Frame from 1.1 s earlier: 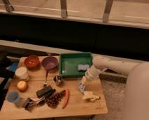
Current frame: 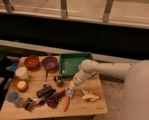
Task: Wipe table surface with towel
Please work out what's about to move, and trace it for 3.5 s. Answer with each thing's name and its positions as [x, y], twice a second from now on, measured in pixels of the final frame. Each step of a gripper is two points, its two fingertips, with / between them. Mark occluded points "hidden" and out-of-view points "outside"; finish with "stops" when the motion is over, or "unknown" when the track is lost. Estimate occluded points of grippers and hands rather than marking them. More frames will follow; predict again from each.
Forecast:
blue towel: [69, 92] [77, 89] [76, 87] [77, 87] [78, 87] [79, 86] [74, 86] [73, 89]
robot's right gripper: [72, 88]/[73, 88] [80, 88]/[81, 88] [81, 83]/[81, 83] [72, 85]/[73, 85] [78, 88]/[78, 88] [82, 82]/[83, 82] [75, 82]/[76, 82] [80, 86]/[81, 86]

